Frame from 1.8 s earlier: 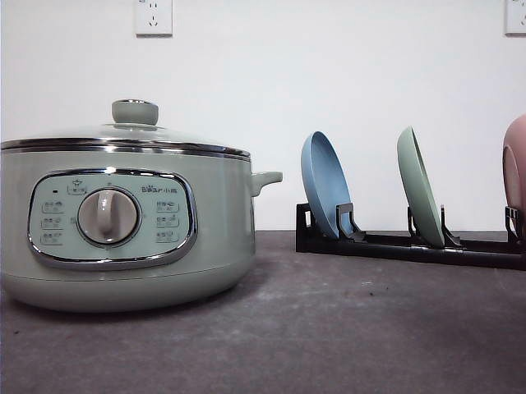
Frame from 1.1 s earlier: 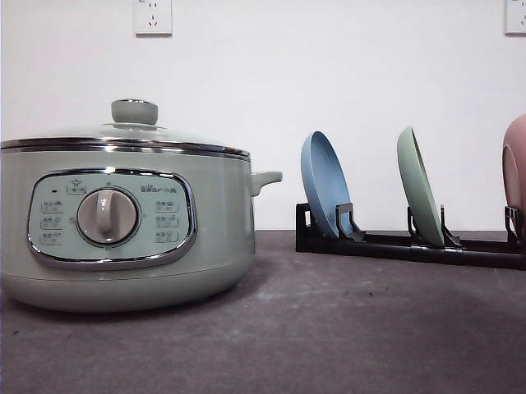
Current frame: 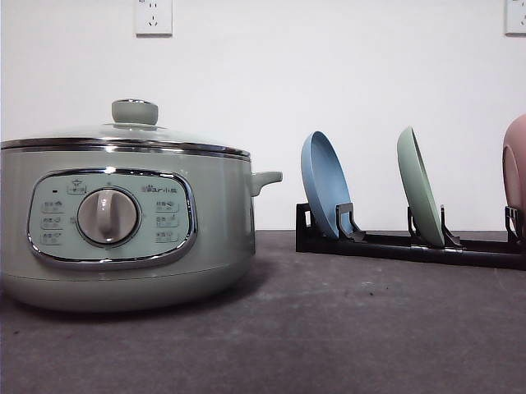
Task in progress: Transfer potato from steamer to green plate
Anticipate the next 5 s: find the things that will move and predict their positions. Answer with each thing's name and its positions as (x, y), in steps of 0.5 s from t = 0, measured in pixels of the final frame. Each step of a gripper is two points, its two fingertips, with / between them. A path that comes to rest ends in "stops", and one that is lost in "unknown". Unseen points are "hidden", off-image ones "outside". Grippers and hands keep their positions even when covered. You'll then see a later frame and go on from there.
green plate: (421, 187) (421, 187) (421, 187) (421, 187) (421, 187) (421, 187) (421, 187) (421, 187) (419, 186) (421, 119) (428, 45)
robot's right gripper: outside outside outside outside outside (384, 45)/(420, 64) (376, 120)/(409, 133) (385, 140)/(396, 145) (395, 142)/(396, 142) (391, 68)/(392, 68) outside

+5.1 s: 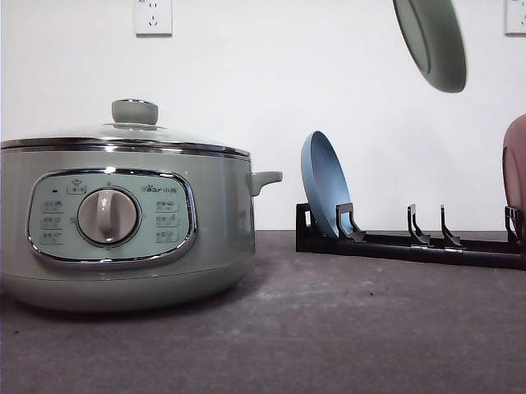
green plate: (430, 31) (454, 54) (425, 143) (412, 253) (403, 312) (400, 322) stops
robot's left gripper: outside outside outside outside outside outside outside outside outside outside (98, 57)/(144, 38)
robot's right gripper: outside outside (381, 133)/(381, 133) (364, 268)/(364, 268) (350, 343)/(353, 339) (320, 357)/(343, 328) (272, 61)/(302, 75) outside outside outside outside

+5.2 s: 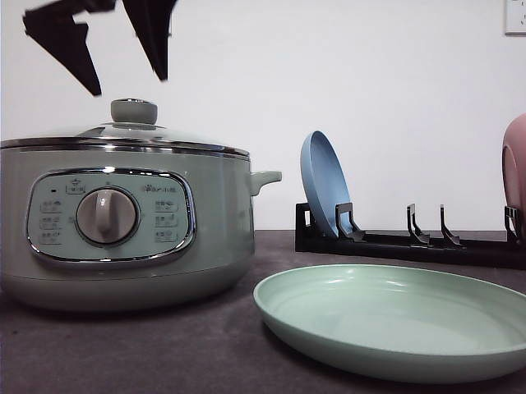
glass steamer lid with knob: (126, 135) (126, 135) (126, 135) (126, 135) (126, 135) (108, 106) (66, 57) (17, 50) (7, 52) stops
robot's left gripper: (110, 94)/(155, 82) (123, 128)/(162, 121) (127, 130)/(157, 125) (134, 132)/(149, 129) (141, 129)/(141, 129) (134, 114)/(134, 114) (68, 37)/(68, 37) outside outside outside outside
robot's right gripper: outside outside outside outside outside outside outside outside outside (145, 17)/(190, 59) (119, 132)/(166, 158)

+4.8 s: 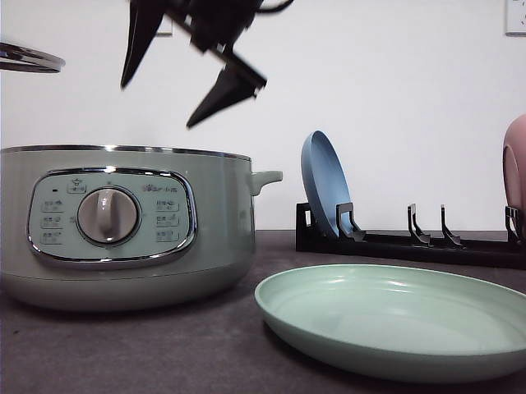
glass steamer lid with knob: (4, 54) (4, 54) (5, 52) (6, 52) (6, 52) (7, 49) (8, 46) (14, 41) (21, 38) (29, 36) (32, 35)
orange-brown potato: hidden hidden hidden hidden (156, 68) hidden hidden hidden (435, 49) (416, 167) (402, 266)
robot's left gripper: outside outside outside outside outside outside outside outside outside (13, 9)/(13, 9) (16, 9)/(16, 9)
robot's right gripper: (124, 86)/(170, 117) (107, 172)/(158, 191) (99, 213)/(154, 226) (121, 216)/(137, 219) (138, 67)/(149, 72) outside outside outside outside (389, 168)/(396, 170) (374, 273)/(381, 274)

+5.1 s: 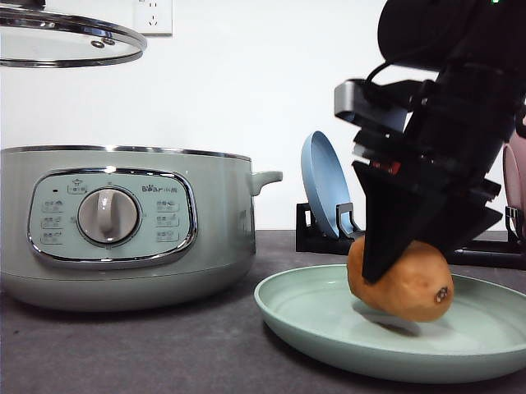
glass steamer lid with knob: (33, 34) (53, 30) (82, 63) (110, 95) (119, 114) (124, 127) (129, 131) stops
orange-brown potato: (400, 278) (402, 295) stops
robot's left gripper: (17, 8)/(17, 8) (43, 5)/(43, 5) (79, 1)/(79, 1) (122, 75)/(122, 75) (142, 110)/(142, 110) (142, 117)/(142, 117) (146, 125)/(146, 125) (139, 126)/(154, 124) (134, 126)/(170, 119) (126, 2)/outside outside
robot's right gripper: (373, 284)/(381, 286) (356, 298)/(404, 304) (350, 138)/(396, 154) outside outside outside outside outside outside outside outside/(477, 10)

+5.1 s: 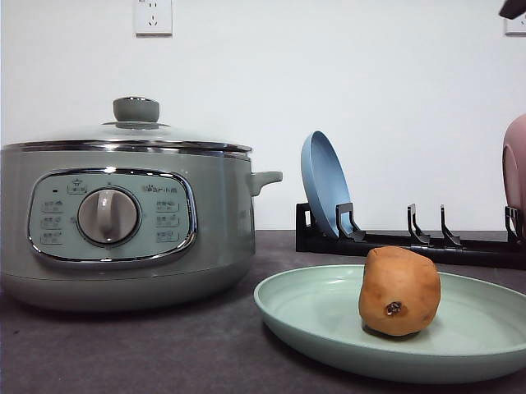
robot's right gripper: outside/(490, 15) outside outside outside outside outside outside outside outside outside outside

